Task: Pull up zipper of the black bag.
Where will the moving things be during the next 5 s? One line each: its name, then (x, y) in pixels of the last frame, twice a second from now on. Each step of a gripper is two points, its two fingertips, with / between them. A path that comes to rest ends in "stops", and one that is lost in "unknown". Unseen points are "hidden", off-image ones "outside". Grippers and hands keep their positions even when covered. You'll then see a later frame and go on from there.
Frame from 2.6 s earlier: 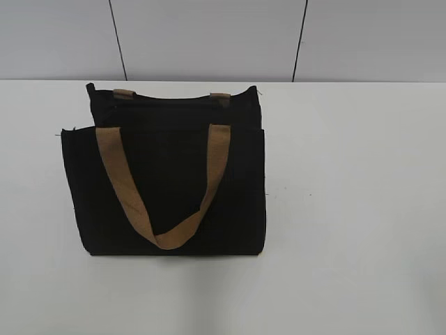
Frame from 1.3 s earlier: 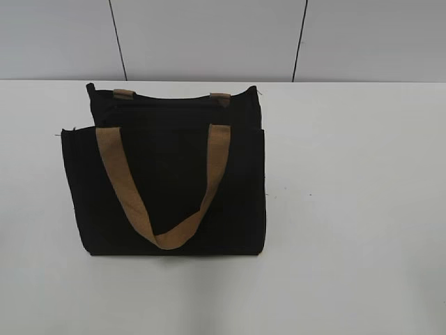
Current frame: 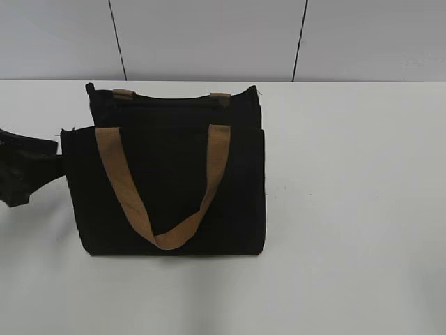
metal zipper pull with ring: hidden hidden hidden hidden (63, 105) (64, 101) (65, 99) (66, 95) (68, 90) stops
robot's left gripper: (58, 146)/(73, 159) (104, 171)/(110, 183) (120, 172)/(120, 173) (70, 122)/(71, 123) (36, 76)/(37, 77) (32, 67)/(33, 68) (30, 58)/(31, 59) (31, 55)/(32, 56) (28, 47)/(30, 48) stops
robot's right gripper: outside outside outside outside outside outside outside (185, 99)/(228, 85) (64, 101)/(96, 91) (64, 114)/(89, 100) (61, 119)/(82, 106)

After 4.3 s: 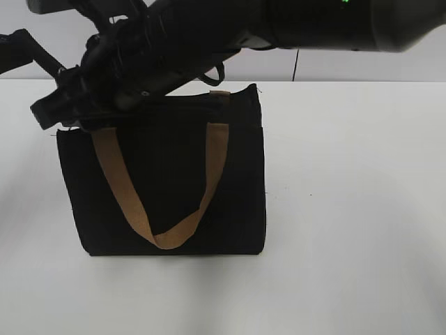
black bag with brown handles: (166, 174) (166, 174) (166, 174) (167, 174) (167, 176) (167, 176) (173, 174) (176, 173) (184, 174) (186, 176) (183, 178)
metal zipper pull with ring: (67, 89) (68, 90) (68, 87) (71, 83) hidden hidden (132, 100) (188, 102) (239, 104) (254, 111) (238, 119)
robot's left gripper: (30, 48)/(31, 49) (31, 49)/(32, 49) (32, 48)/(33, 49) (33, 48)/(34, 49) (35, 81)/(36, 82) (28, 92)/(29, 93) (25, 107)/(26, 107) (25, 107)/(26, 107) (30, 108)/(31, 108) (30, 108)/(32, 109) (7, 105)/(37, 106)
robot's right gripper: (64, 116)/(90, 103) (66, 117)/(87, 104) (54, 115)/(75, 102) (75, 99)/(75, 99) (82, 105)/(82, 105) (82, 97)/(82, 97) (143, 101)/(143, 101) (217, 101)/(217, 101) (267, 102)/(267, 102) (286, 111)/(287, 110) (287, 110)/(318, 78)

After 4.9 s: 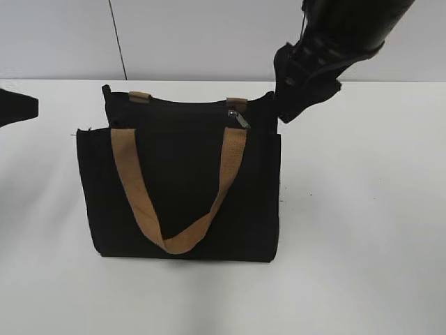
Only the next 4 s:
robot's left gripper: (8, 103)/(38, 109) (17, 103)/(47, 103) (3, 132)/(40, 139) outside/(2, 214) outside stops
robot's right gripper: (282, 119)/(313, 88) (314, 71)/(350, 37) (365, 177)/(399, 137) (398, 193)/(432, 149) outside outside stops

